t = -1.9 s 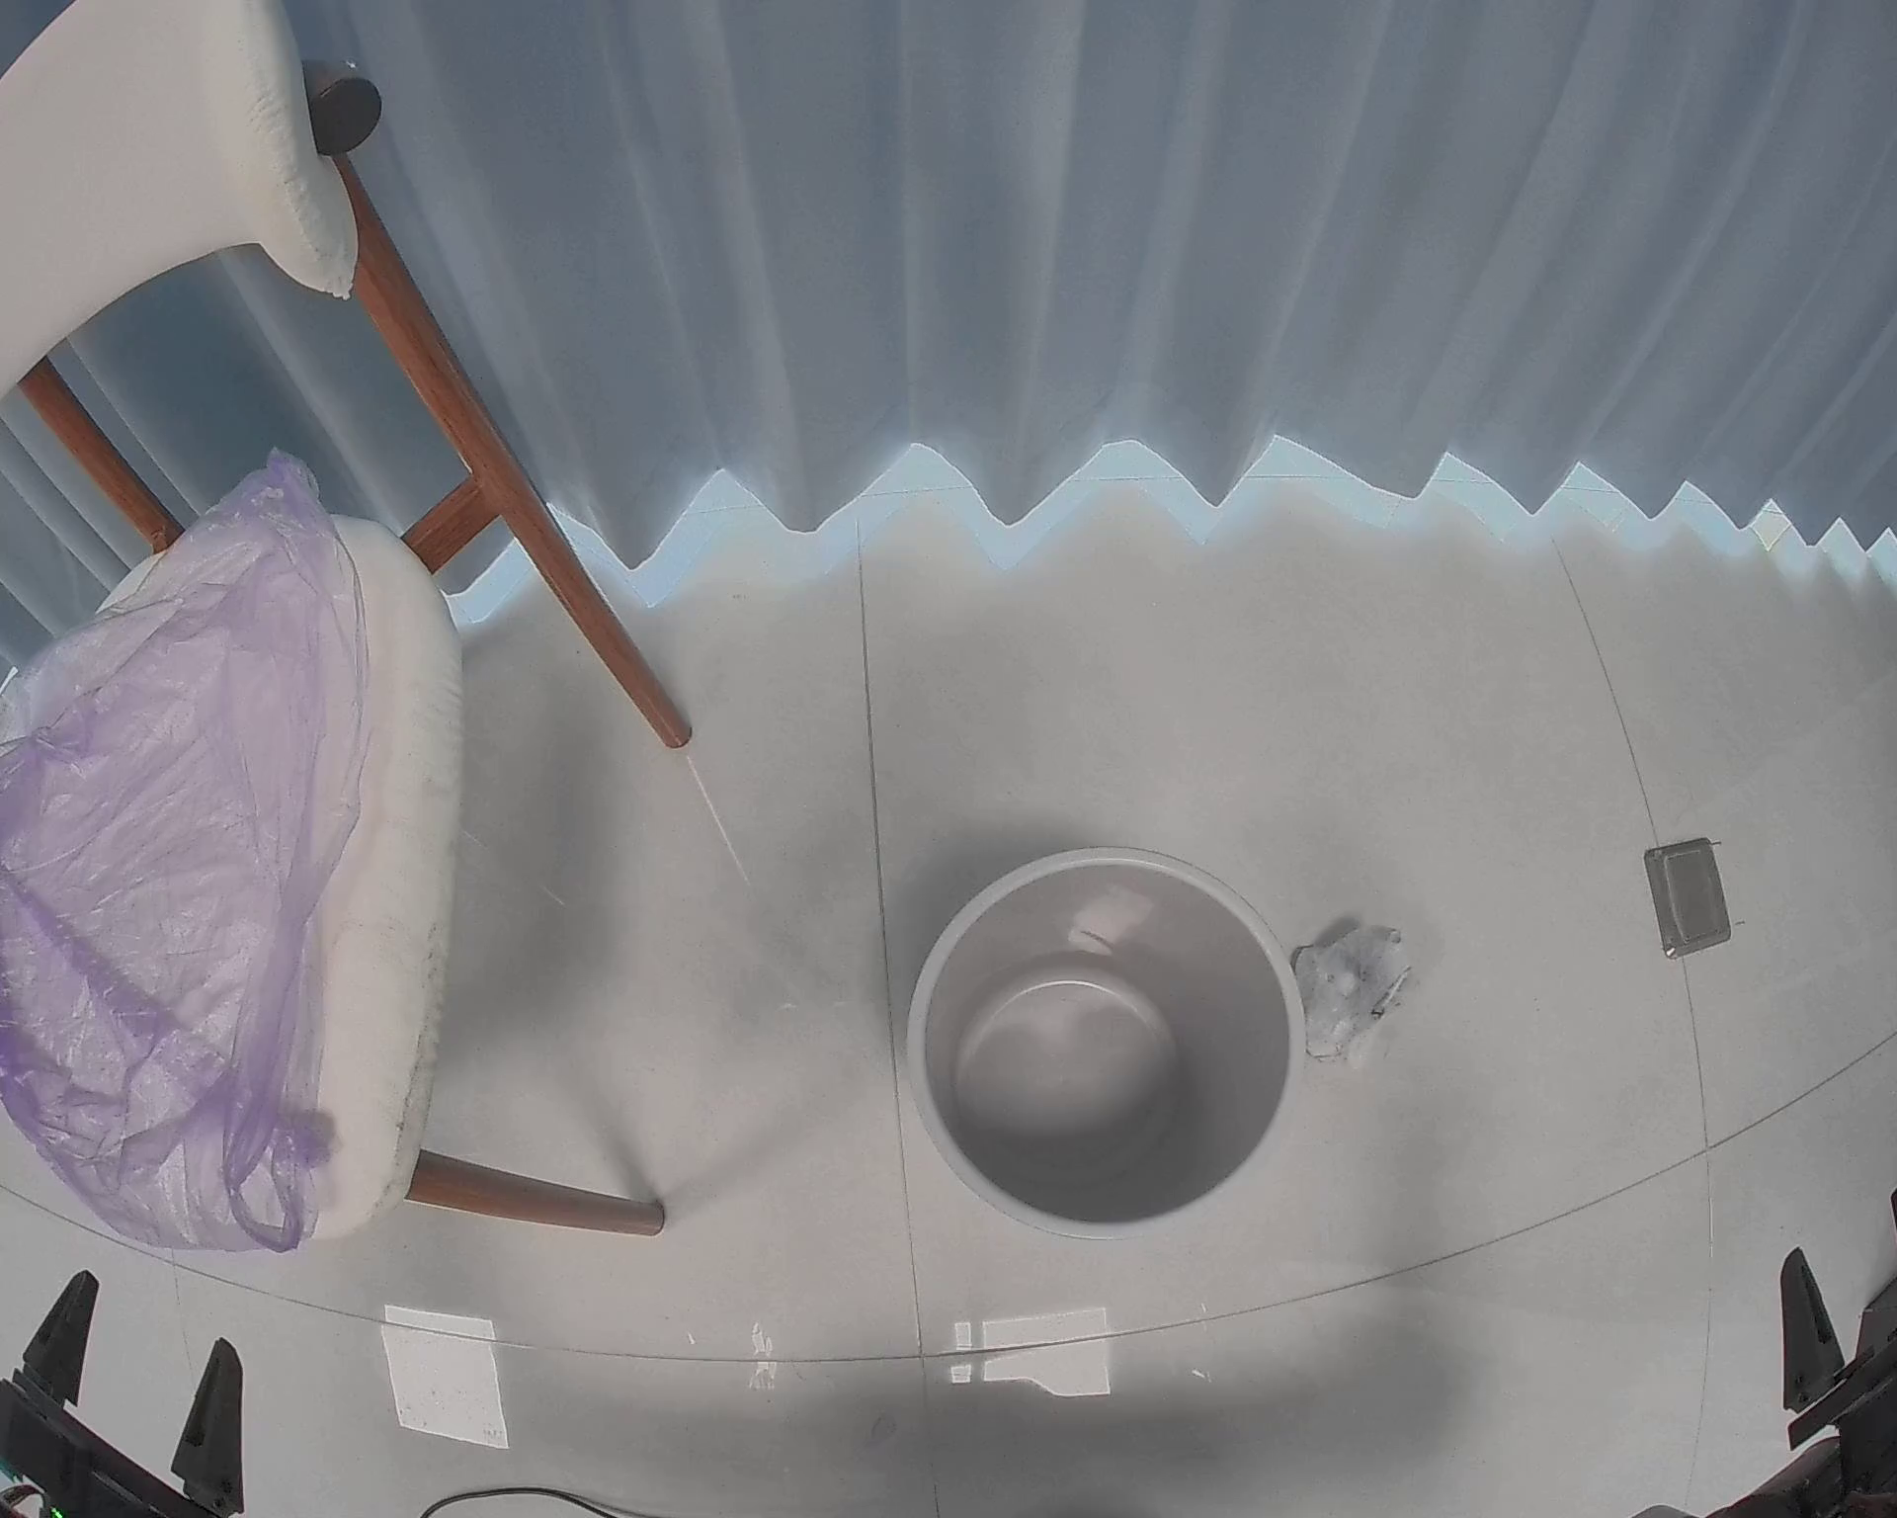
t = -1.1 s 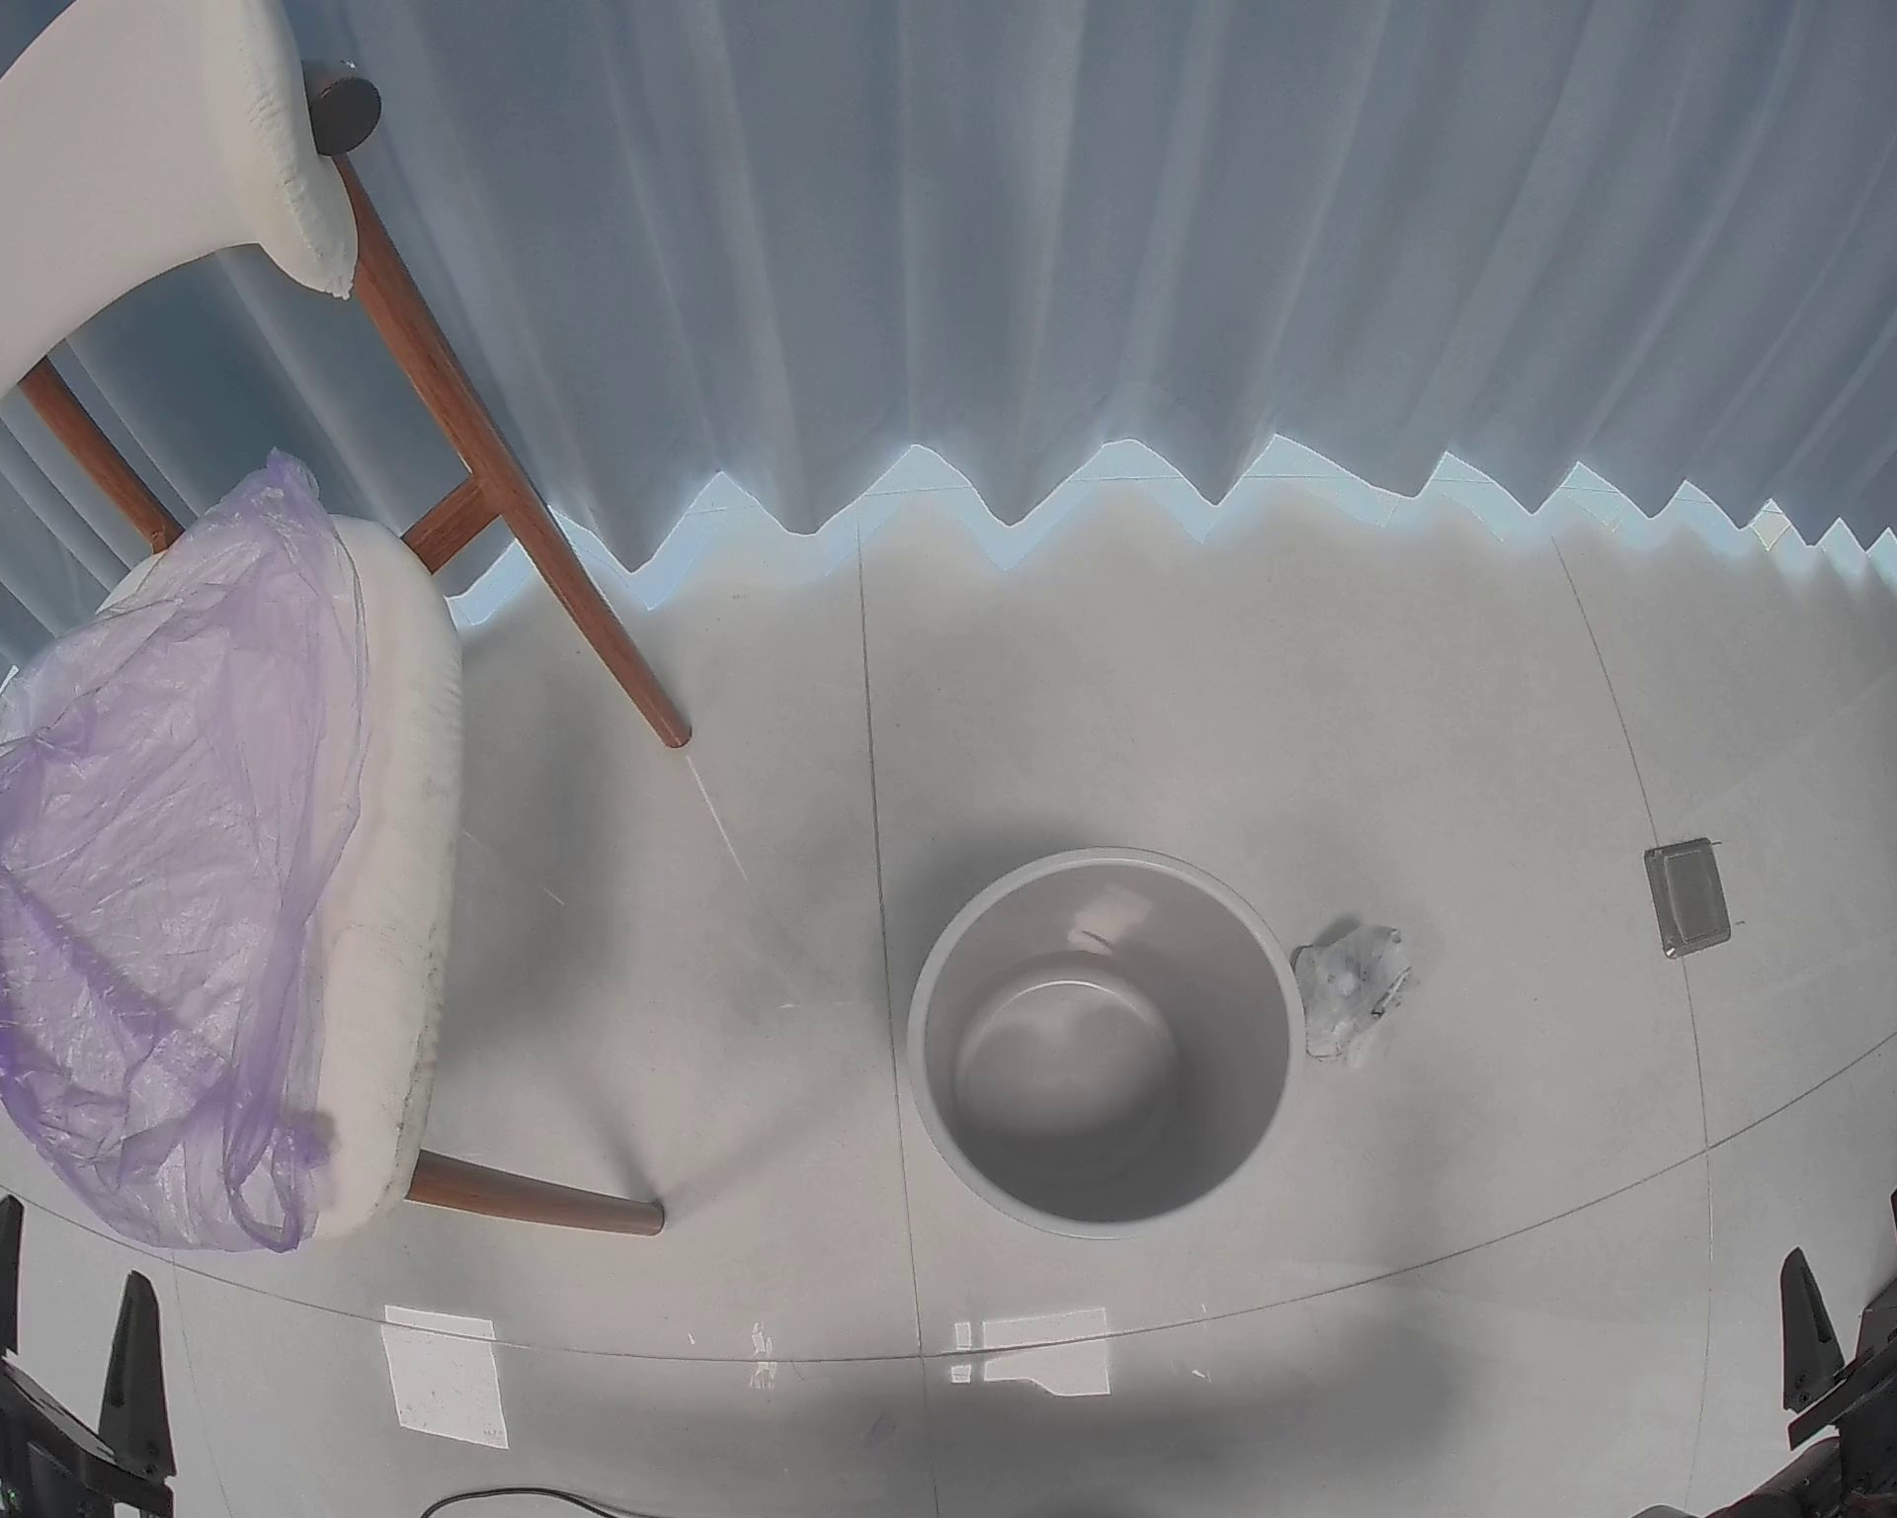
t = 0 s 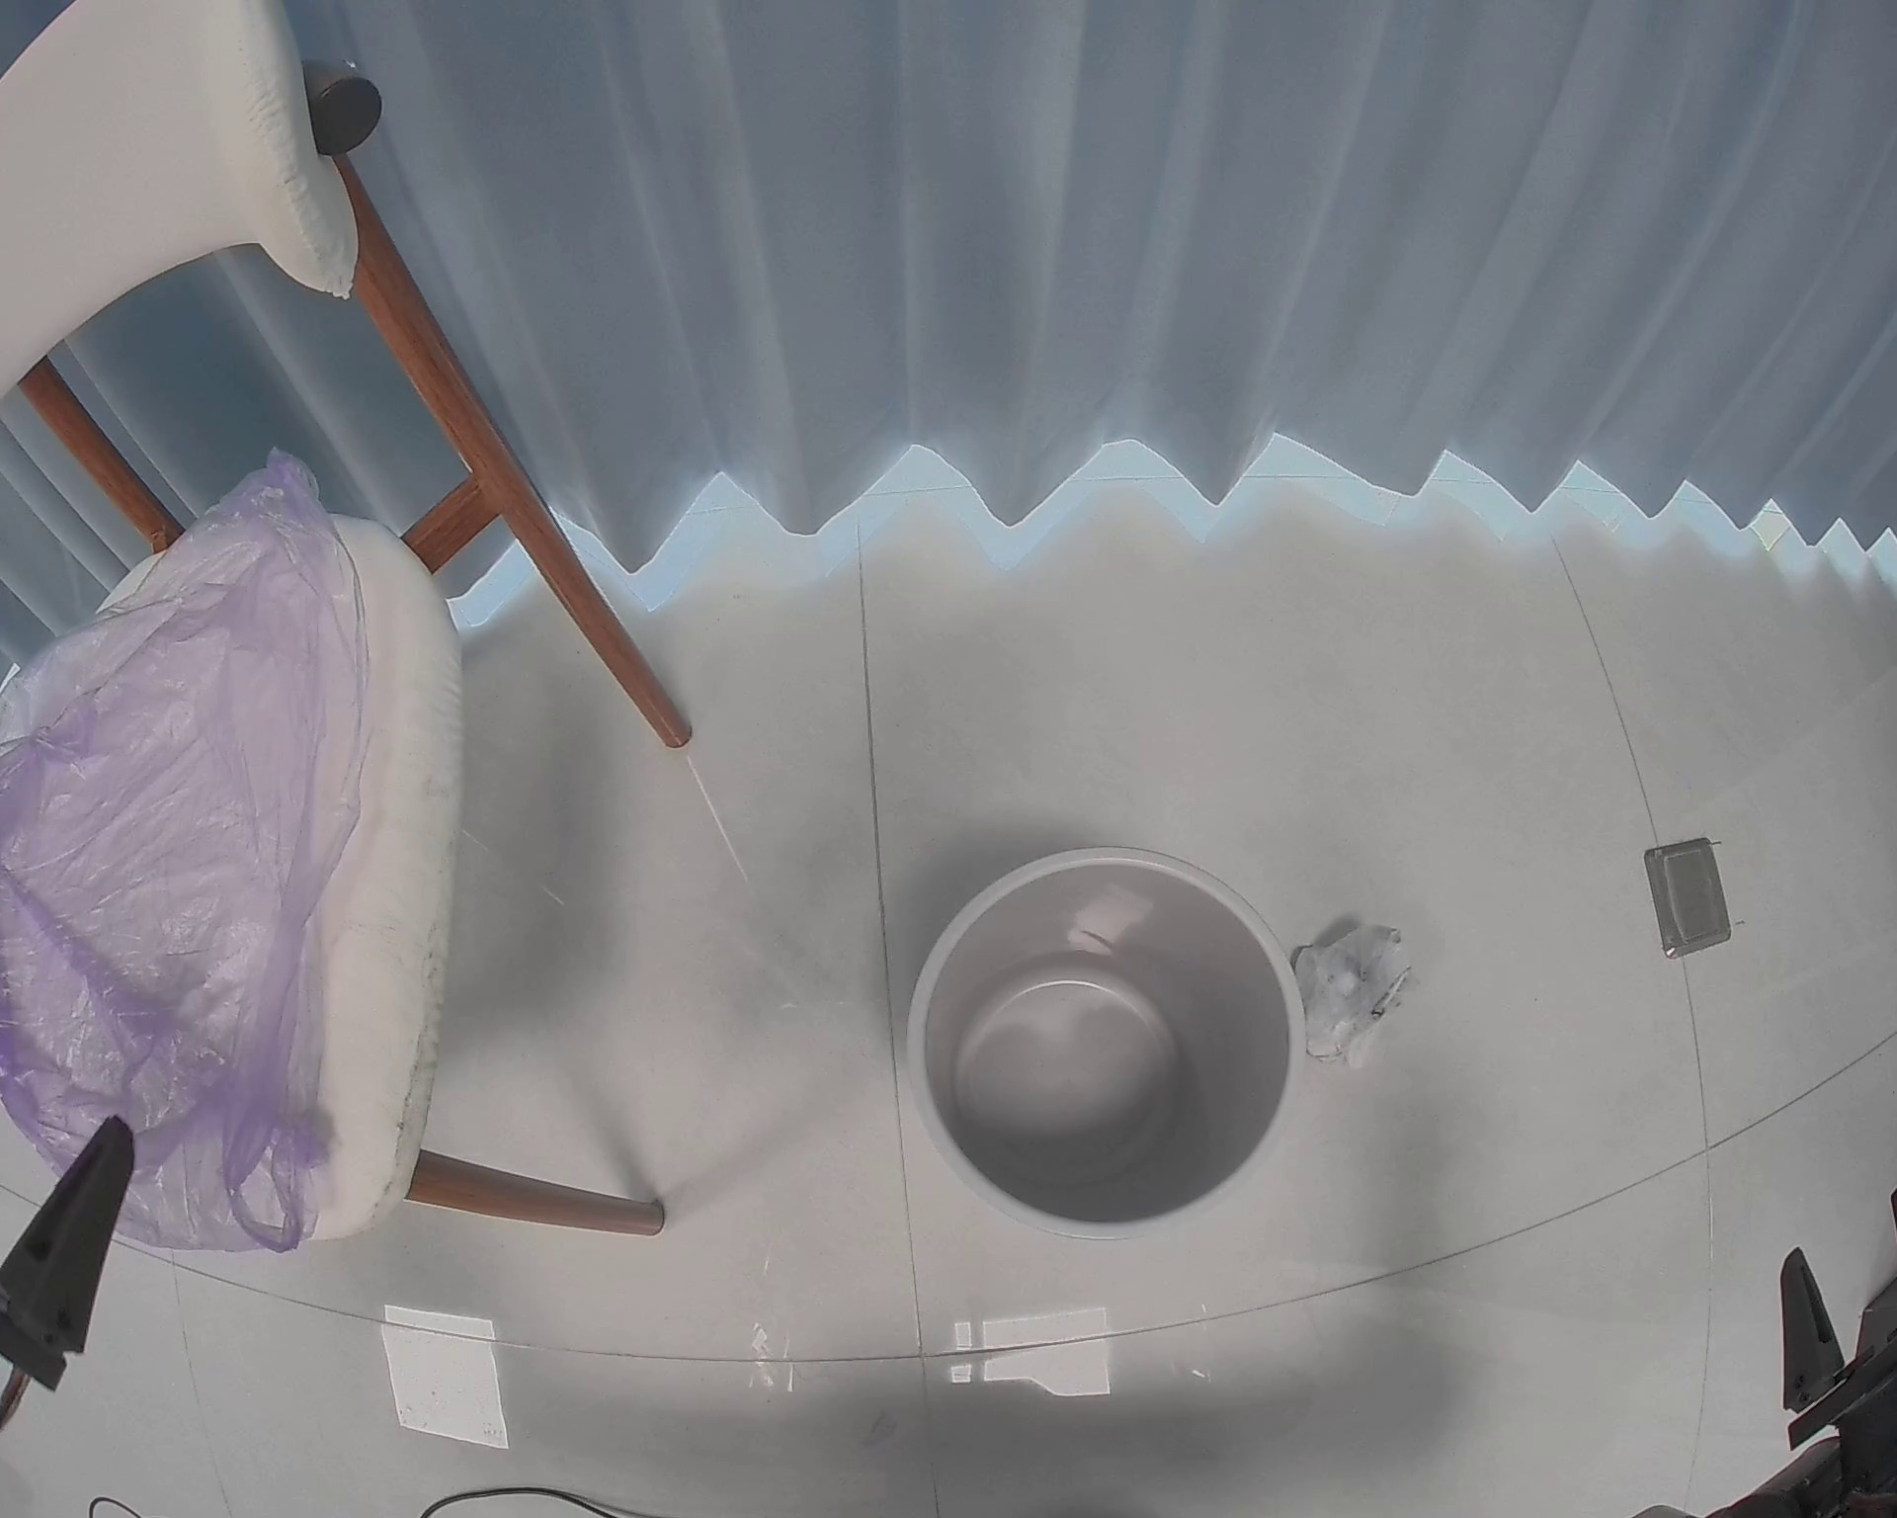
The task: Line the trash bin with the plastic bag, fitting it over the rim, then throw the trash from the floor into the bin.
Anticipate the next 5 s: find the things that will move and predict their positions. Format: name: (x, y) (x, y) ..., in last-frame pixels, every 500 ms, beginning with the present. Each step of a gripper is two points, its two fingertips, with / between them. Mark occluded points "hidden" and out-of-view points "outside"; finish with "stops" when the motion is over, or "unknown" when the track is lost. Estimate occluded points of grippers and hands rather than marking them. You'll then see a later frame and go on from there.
purple plastic bag: (178, 875) (178, 875) (178, 875) (178, 875) (178, 875) (186, 874) (199, 872) (245, 889) (300, 911) (359, 928) (434, 872)
robot's left gripper: outside/(111, 1130) (161, 885)/(300, 1096) (180, 849)/(339, 1020) (227, 800)/(382, 962) (227, 783)/(376, 926) (282, 851)/(290, 858) (328, 818)/(335, 824) (349, 827)/(357, 834) (338, 903)/(344, 911) (325, 885)/(329, 897) (343, 697)/(344, 708)

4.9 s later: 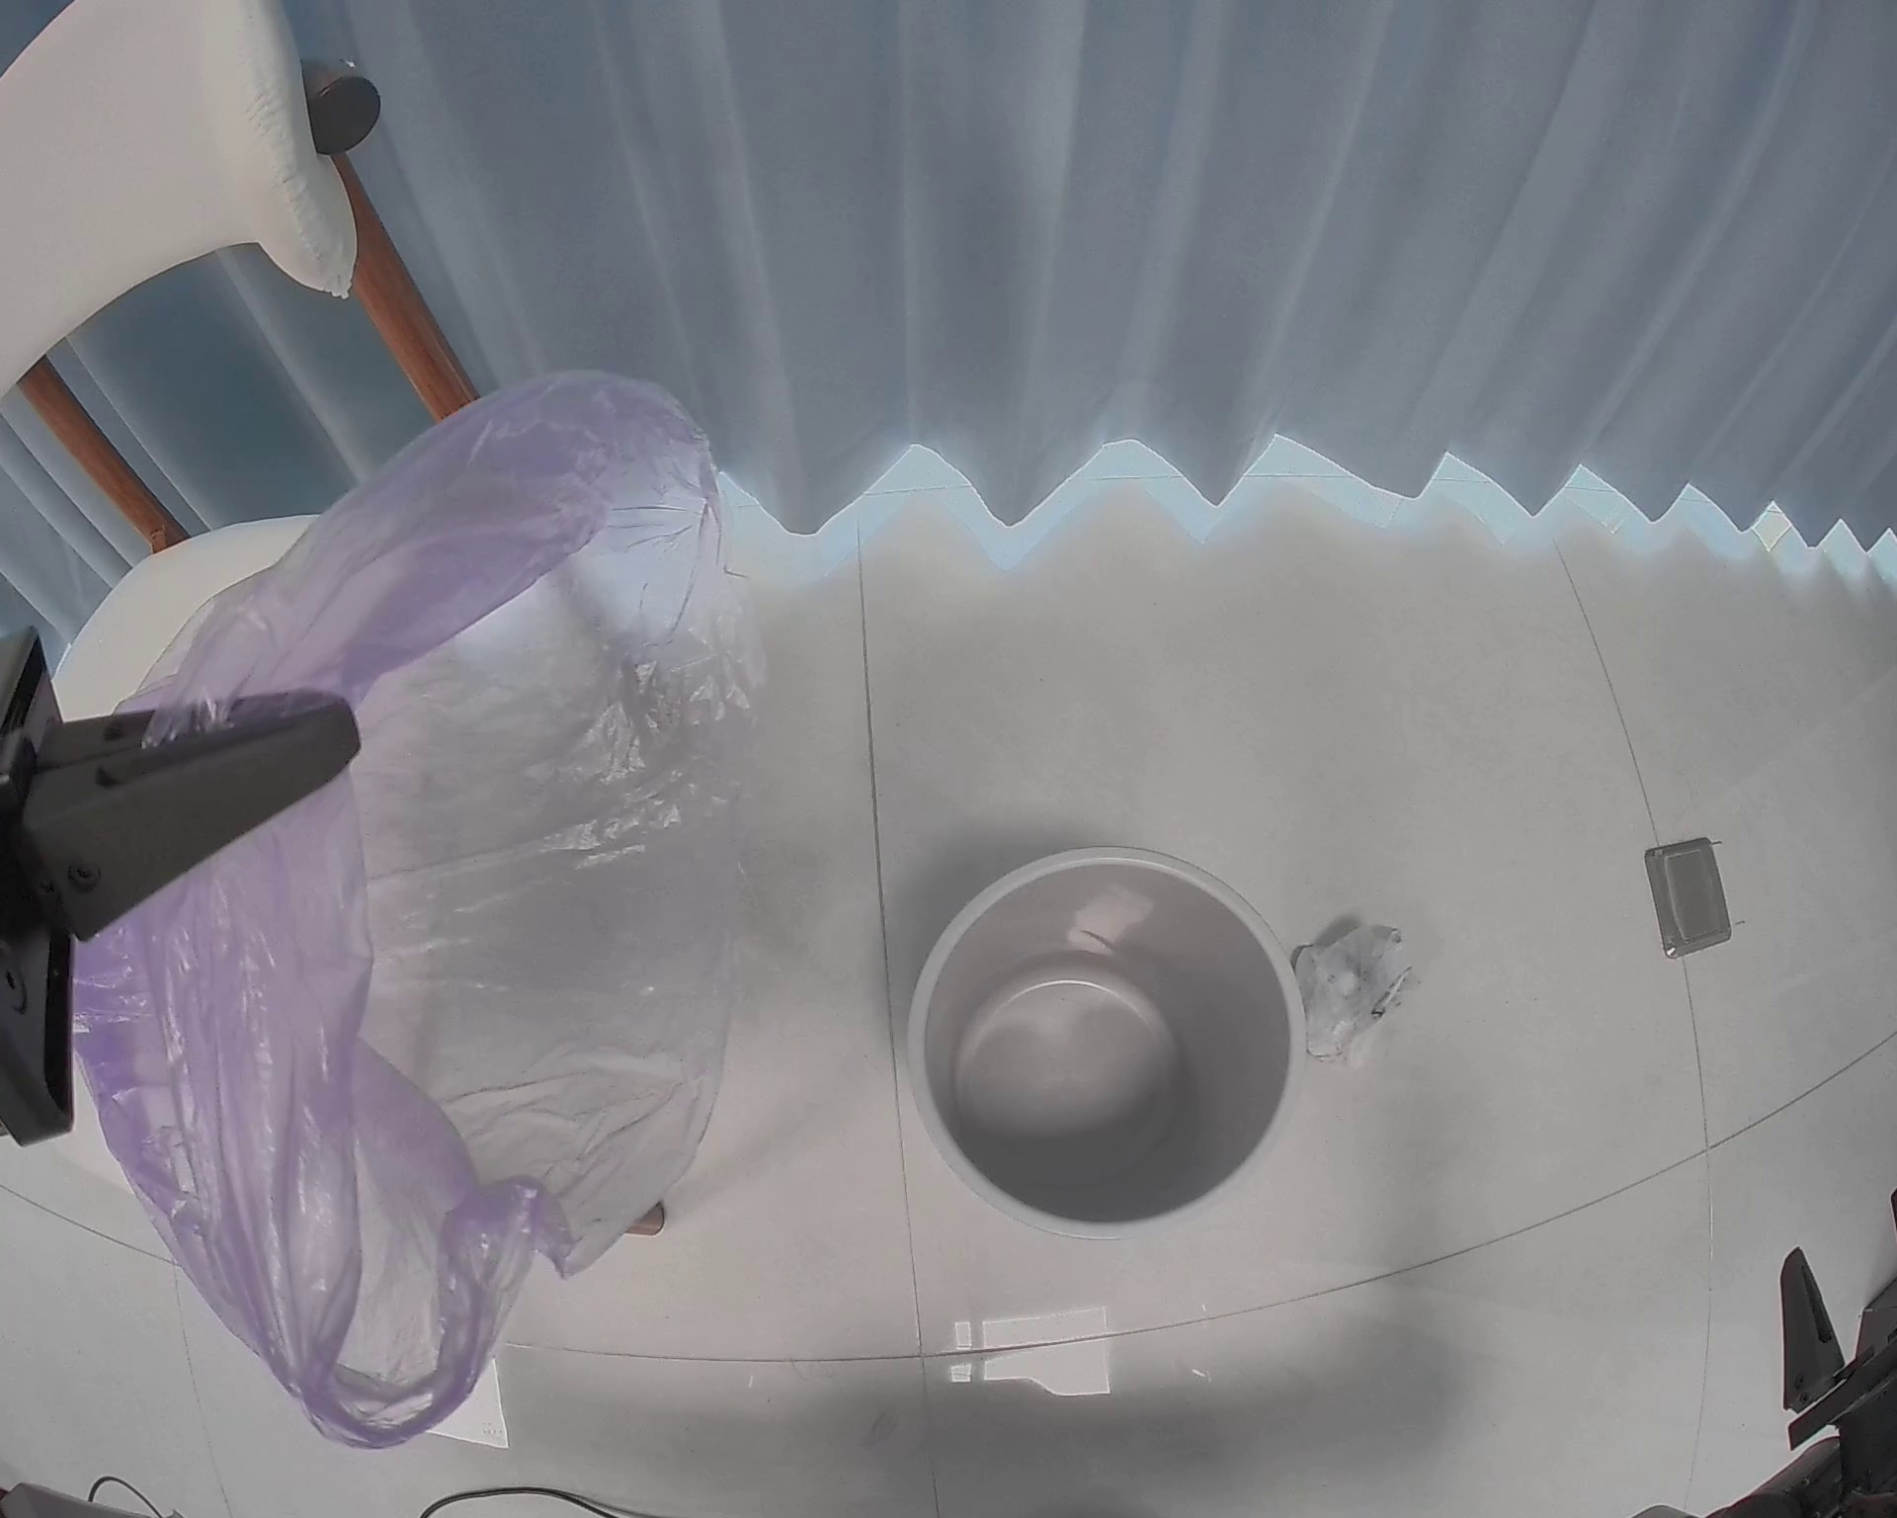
purple plastic bag: (418, 872) (498, 875) (732, 860) (966, 845) (1174, 811) (1381, 778) (1352, 830) (1180, 964) (1148, 1038) (1260, 1093) (1297, 1098)
robot's left gripper: (329, 716)/(332, 727) (420, 641)/(419, 652) (843, 309)/(853, 310) (1429, 301)/(1449, 303) (1506, 43)/(1519, 31) (1275, 270)/(1283, 259) (1251, 470)/(1260, 461) (1289, 650)/(1297, 644) (1649, 757)/(1663, 754) (1754, 846)/(1768, 845) (1400, 807)/(1409, 805)

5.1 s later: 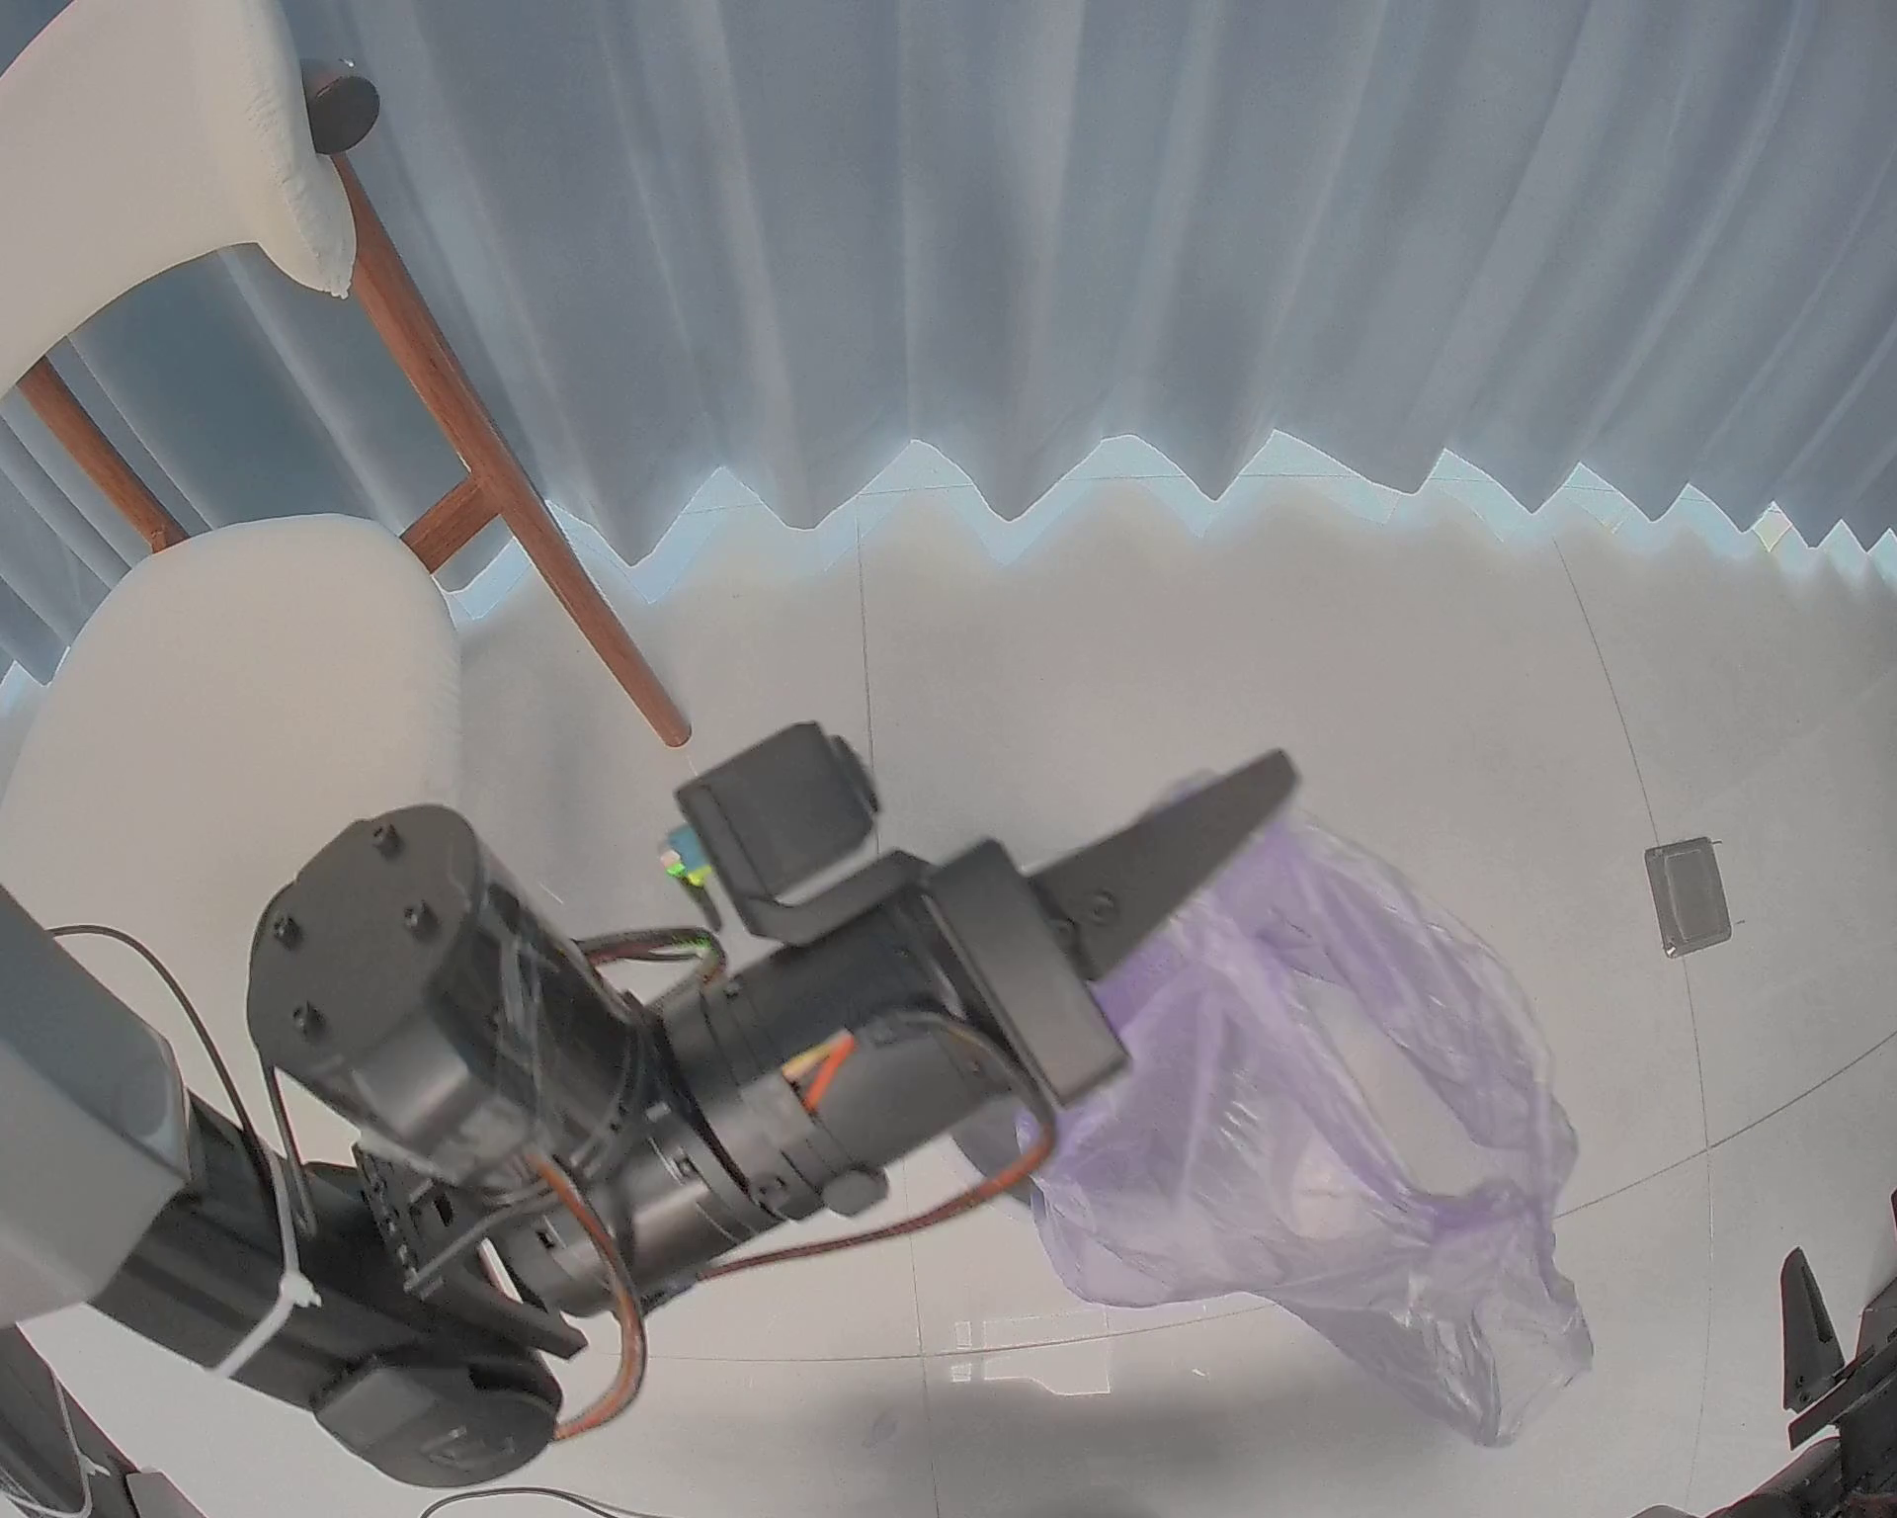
purple plastic bag: (1298, 1097) (1230, 1125) (1150, 1127) (1147, 1121) (1150, 1118) (1130, 1102) (1064, 1099) (960, 1107) (915, 1108) stops
robot's left gripper: (1272, 771)/(1279, 769) (937, 828)/(943, 829) (847, 820)/(854, 822) (853, 795)/(861, 797) (861, 783)/(868, 785) (861, 726)/(868, 727) (856, 720)/(862, 720) (770, 704)/(777, 706) (653, 716)/(660, 717) stops
robot's right gripper: (1796, 1260)/(1895, 1202) (1796, 1260)/(1895, 1202) (1796, 1260)/(1895, 1202) (1807, 1249)/outside outside (1635, 1179)/(1697, 1129) (1454, 1278)/(1533, 1187) (1302, 1299)/(1395, 1171) (1093, 1351)/(1204, 1202) (934, 1414)/(1068, 1253) (915, 1442)/(1049, 1284)

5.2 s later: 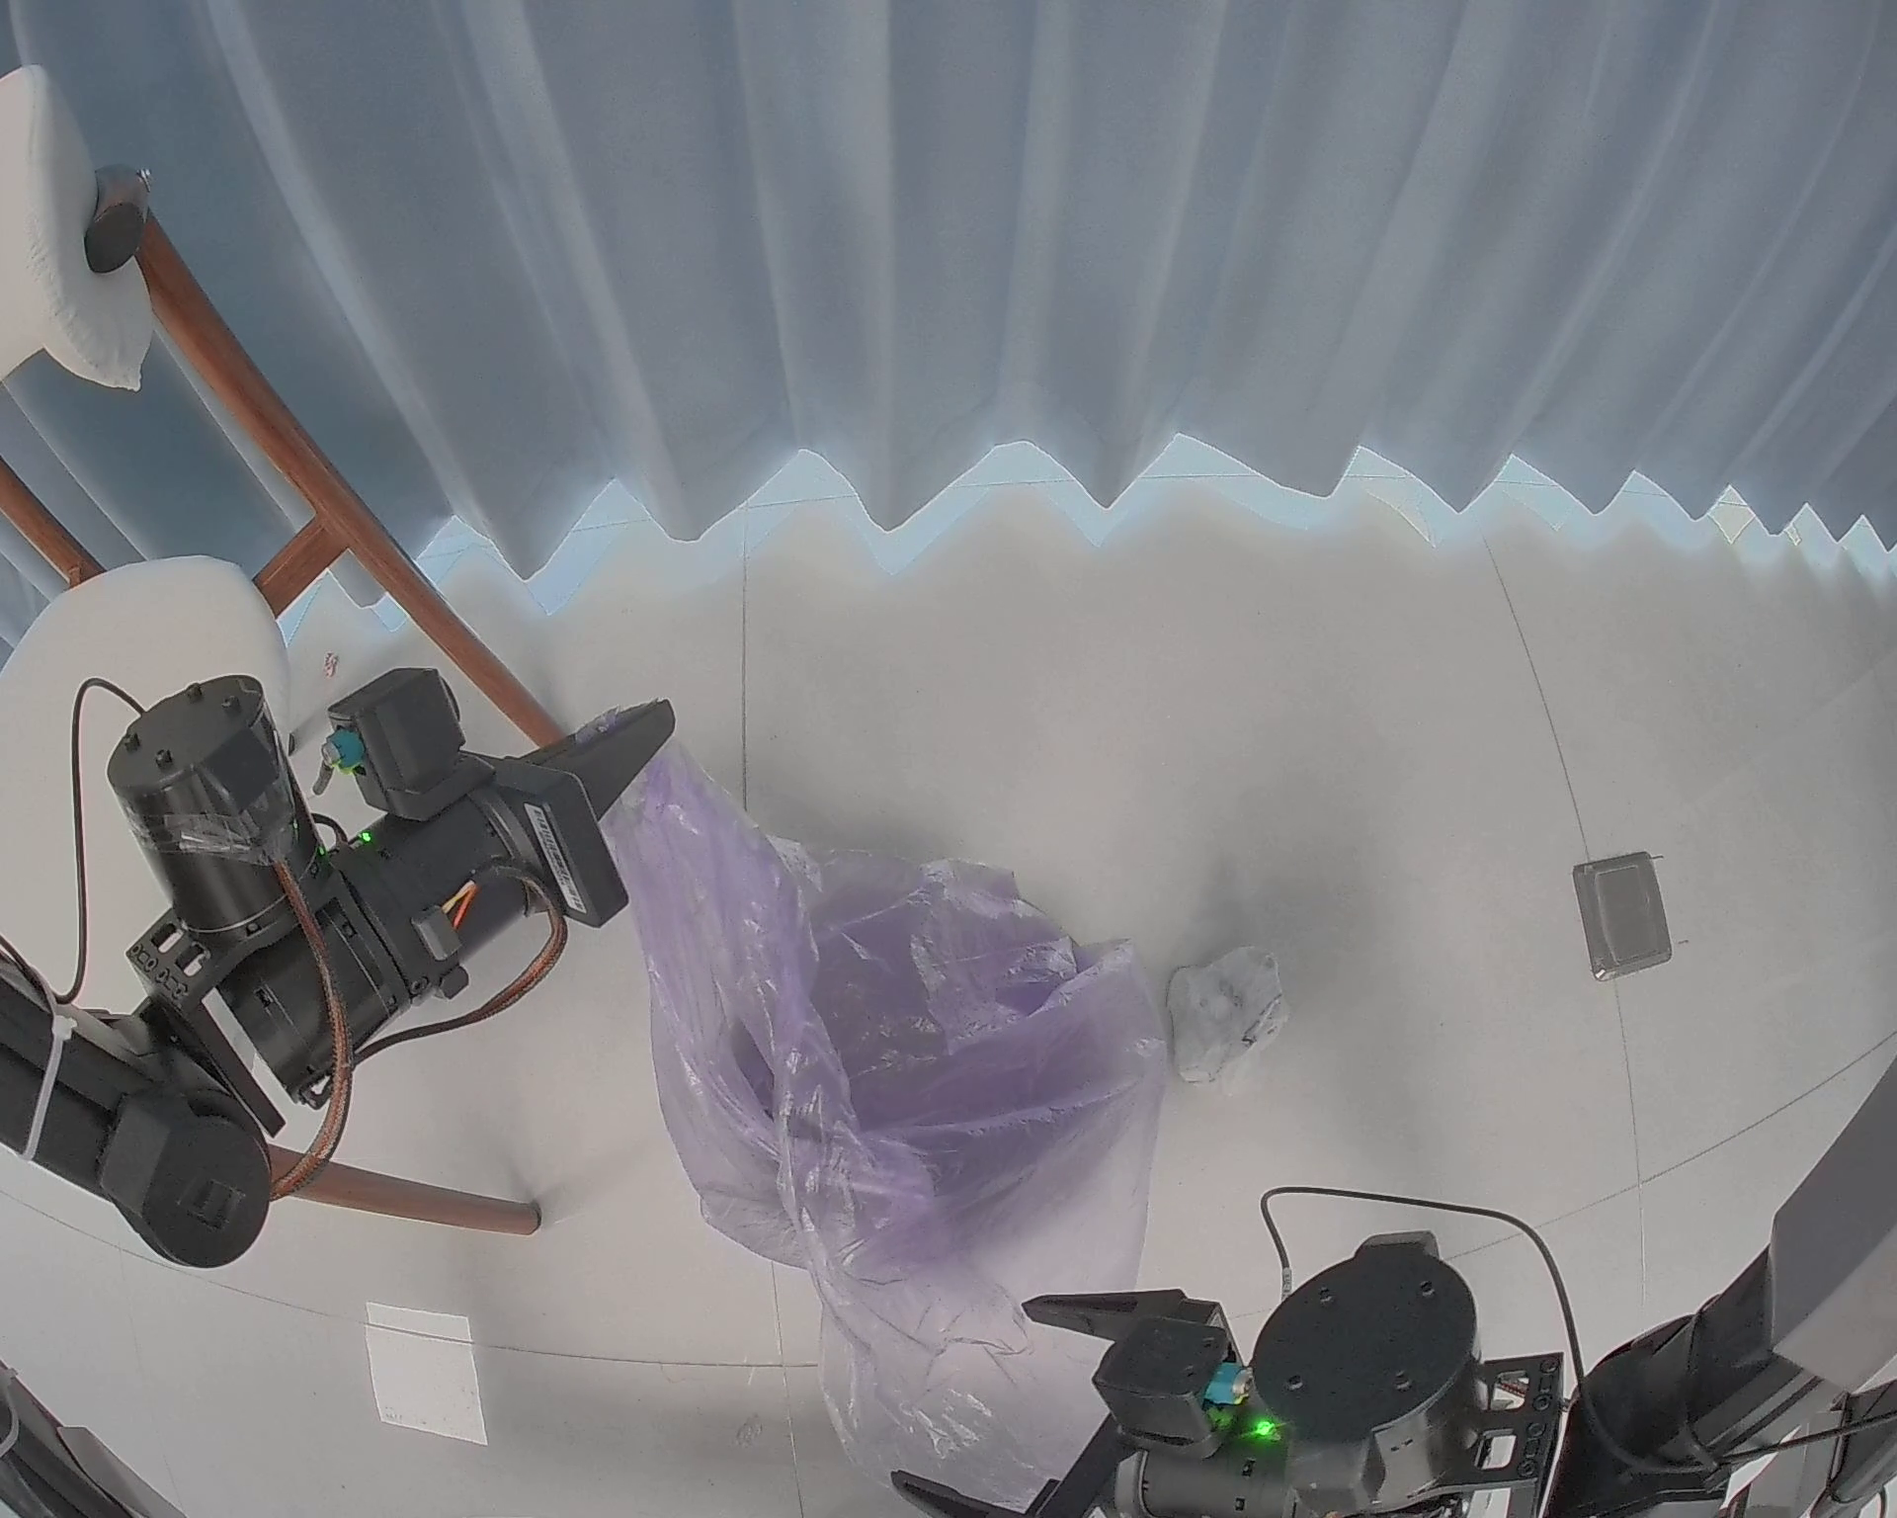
purple plastic bag: (907, 1103) (892, 1094) (886, 1061) (871, 1079) (839, 1033) (874, 1026) (966, 1055) (945, 1055) (918, 1063) stops
robot's left gripper: (657, 714)/(664, 715) (649, 716)/(656, 716) (646, 856)/(652, 858) (680, 885)/(686, 886) (768, 699)/(773, 697) (877, 752)/(883, 750) (956, 904)/(961, 902) (881, 923)/(886, 921) (937, 899)/(942, 896) (935, 868)/(940, 865) (896, 864)/(900, 862)
robot's right gripper: (910, 1478)/(1040, 1317) (969, 1281)/(1044, 1211) (1123, 927)/(1131, 925) (984, 901)/(992, 901) (716, 1030)/(723, 1031) (937, 1007)/(944, 1008) (1213, 997)/(1219, 999) (1206, 1023)/(1213, 1025) (1042, 1098)/(1049, 1099) (977, 1024)/(984, 1026) (995, 1069)/(1061, 1084)

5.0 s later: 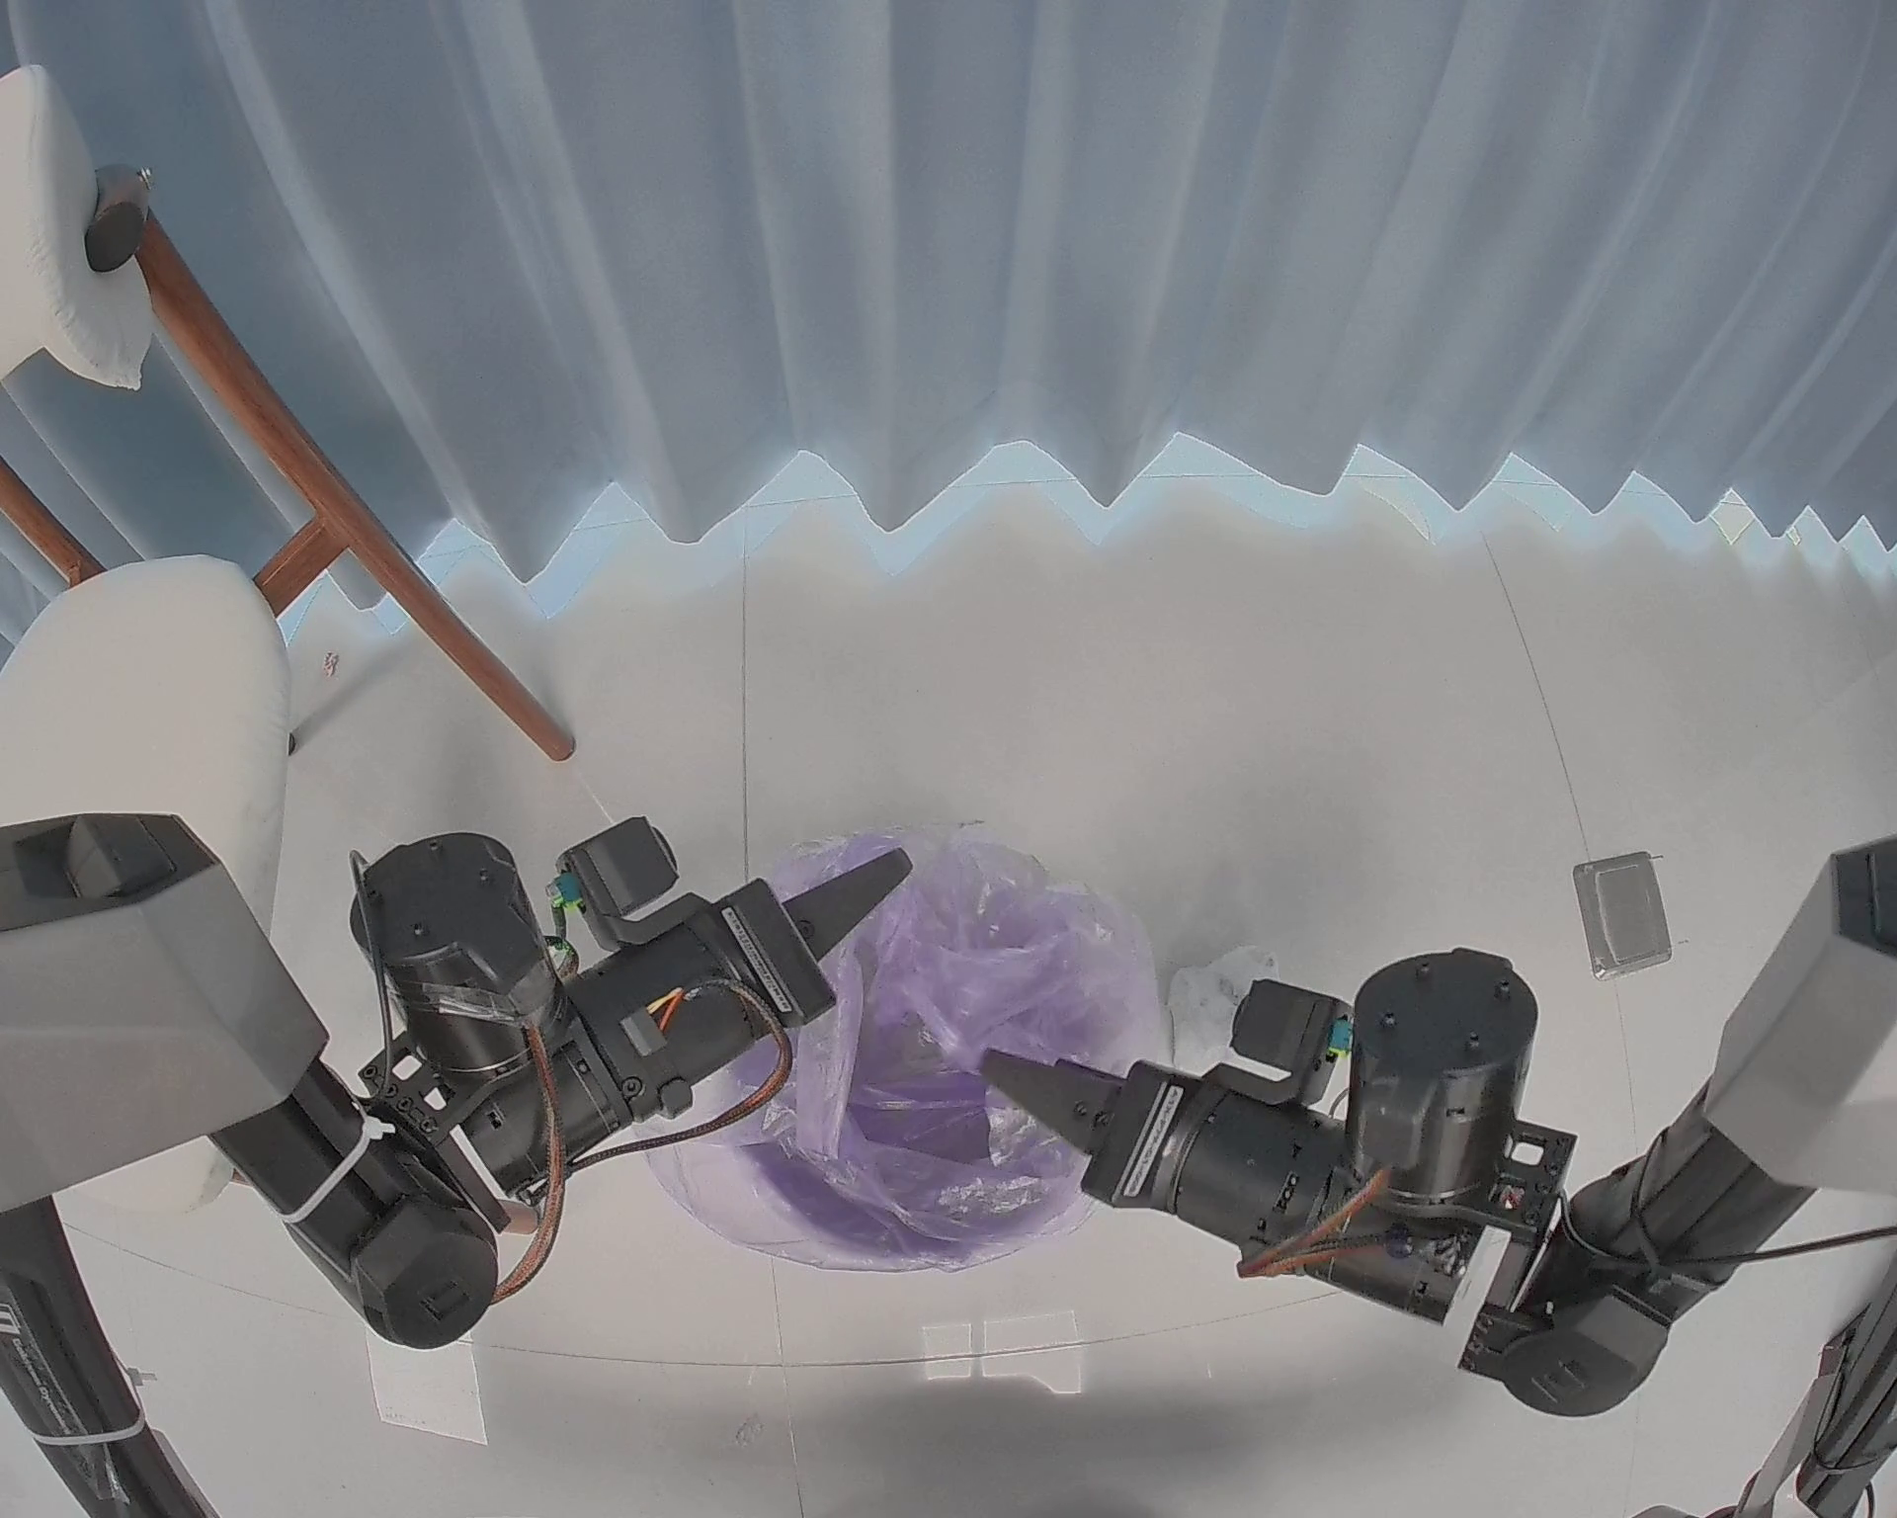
purple plastic bag: (913, 1055) (907, 1047) (887, 1036) (842, 1043) (835, 1052) (863, 1050) (874, 1050) (880, 1050) (901, 1038) stops
robot's left gripper: (896, 864)/(900, 862) (848, 808)/(853, 806) (816, 760)/(818, 756) (796, 747)/(797, 743) (823, 765)/(824, 762) (859, 777)/(862, 773) (903, 777)/(906, 773) (917, 783)/(920, 780) (914, 772)/(917, 768) (903, 787)/(906, 783) (895, 855)/(898, 852)
robot's right gripper: (995, 1069)/(1061, 1084) (1120, 939)/(1194, 980) (1170, 809)/(1208, 845) (943, 1033)/(950, 1035) (885, 1021)/(891, 1023) (1030, 1174)/(1038, 1175) (836, 1269)/(844, 1270) (673, 1180)/(680, 1184) (755, 1080)/(760, 1084) (888, 1063)/(893, 1067) (939, 1094)/(944, 1098)

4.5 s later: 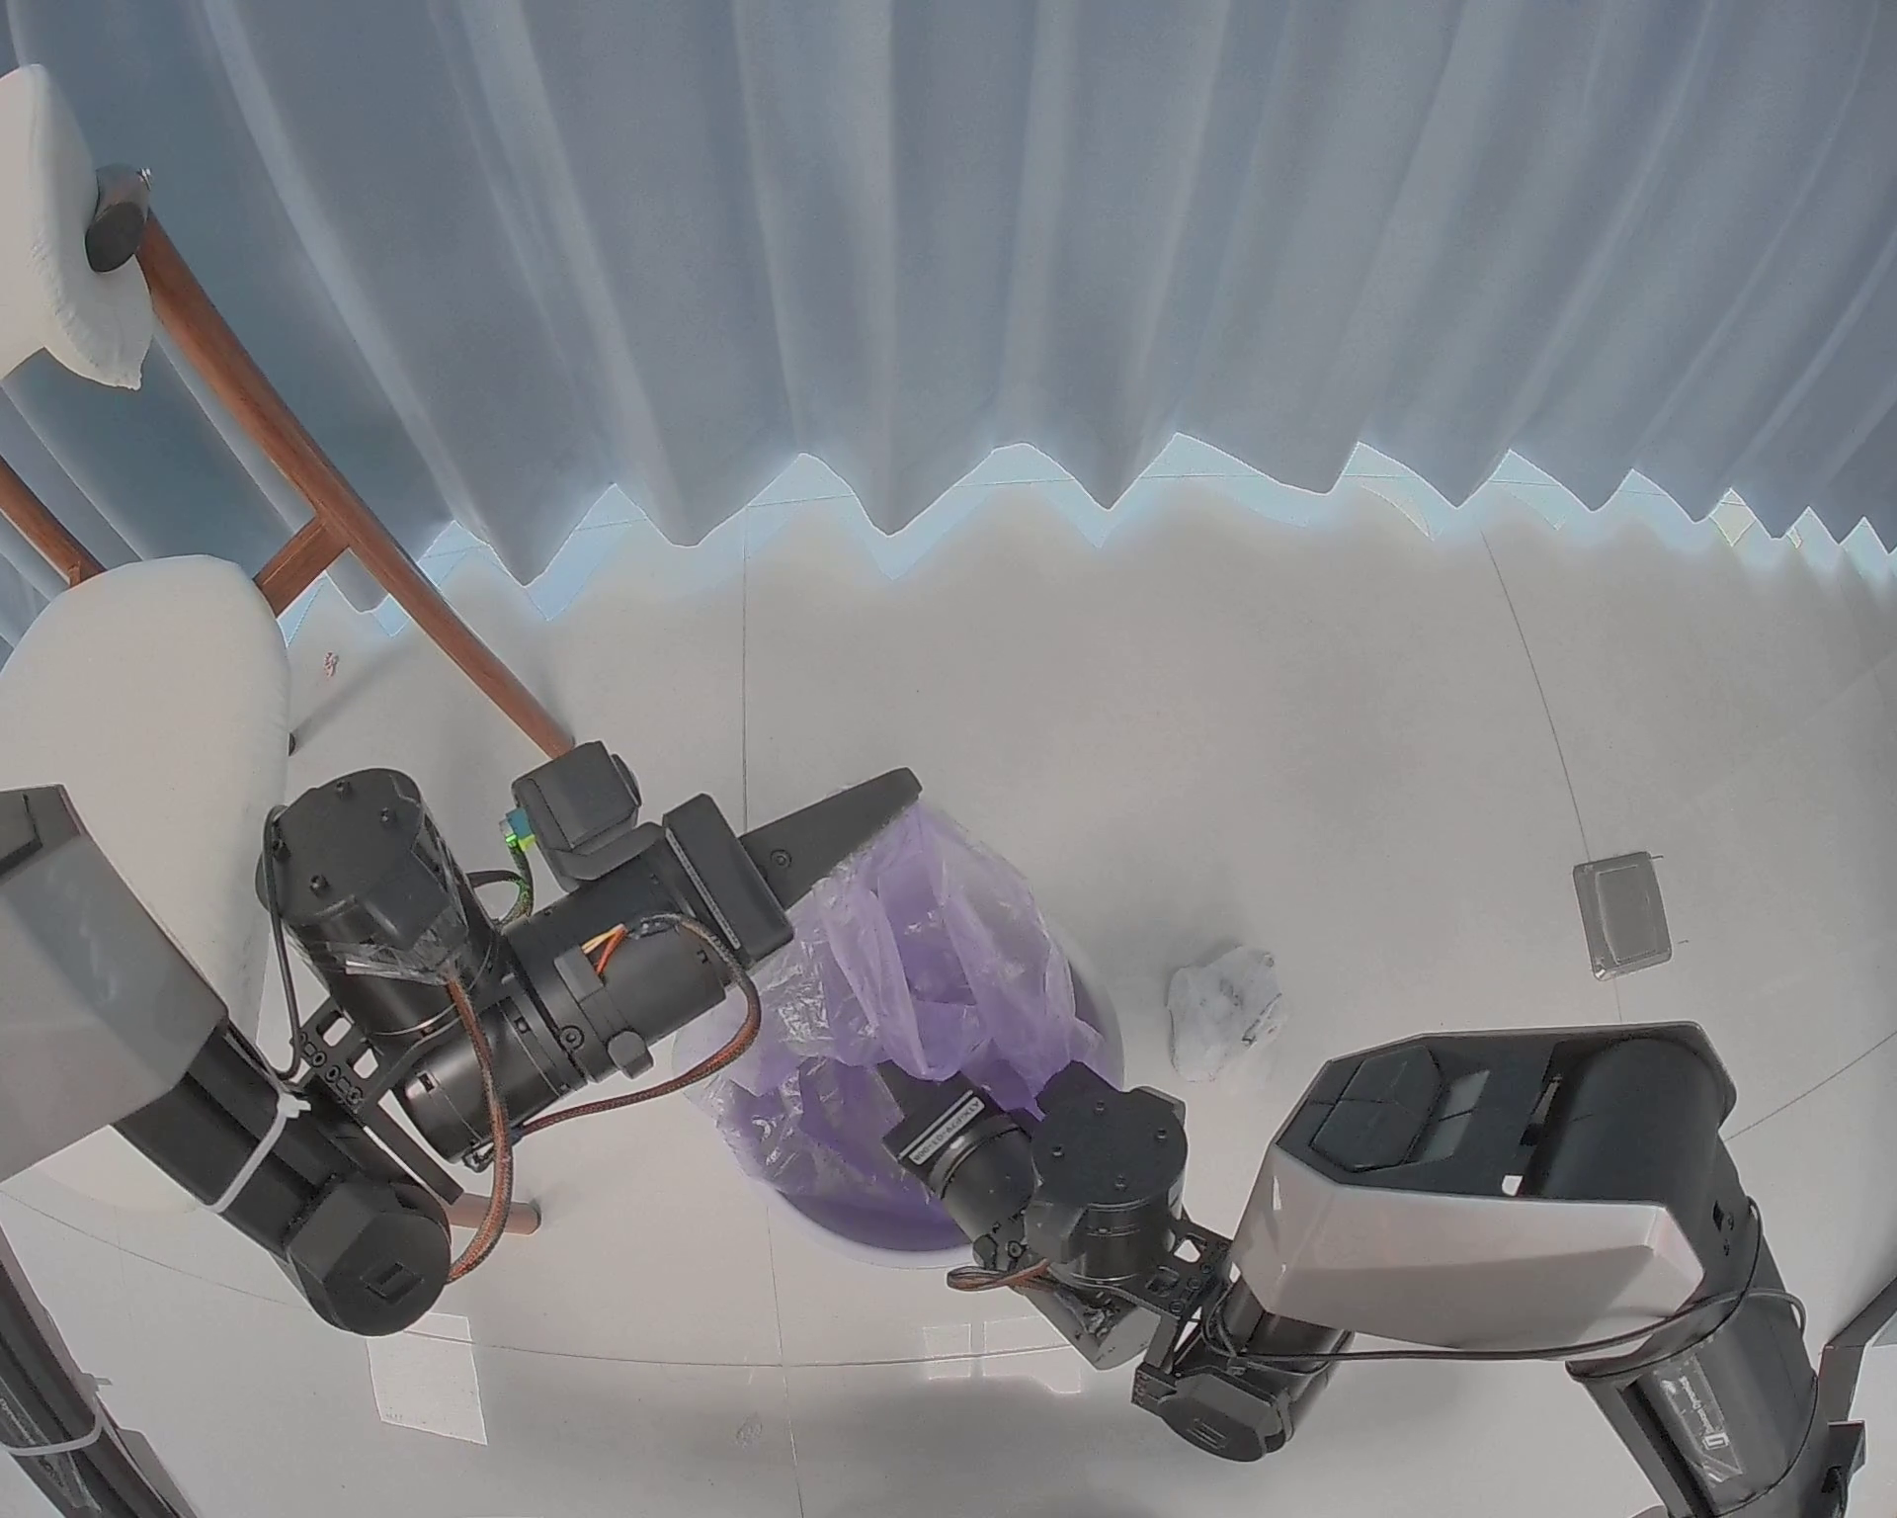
purple plastic bag: (904, 1038) (903, 1039) (902, 1040) (901, 1040) (903, 1038) (915, 1034) (933, 1013) (921, 984) (928, 969) stops
robot's left gripper: (903, 787)/(906, 783) (895, 855)/(898, 852) (891, 822)/(894, 819) (891, 807)/(895, 803) (889, 803)/(893, 800) (879, 799)/(882, 796) (809, 826)/(812, 823) (780, 813)/(783, 810) (786, 824)/(789, 821) stops
robot's right gripper: (888, 1063)/(893, 1067) (939, 1094)/(944, 1098) (976, 1317)/(1069, 1310) (1023, 1268)/(1169, 1242) (1040, 1106)/(1176, 1104) (1098, 1030)/(1105, 1030) (1220, 849)/(1225, 851) (1185, 710)/(1192, 715) (1137, 860)/(1228, 906) (1109, 1065)/(1208, 1077) (1088, 1011)/(1125, 1015)

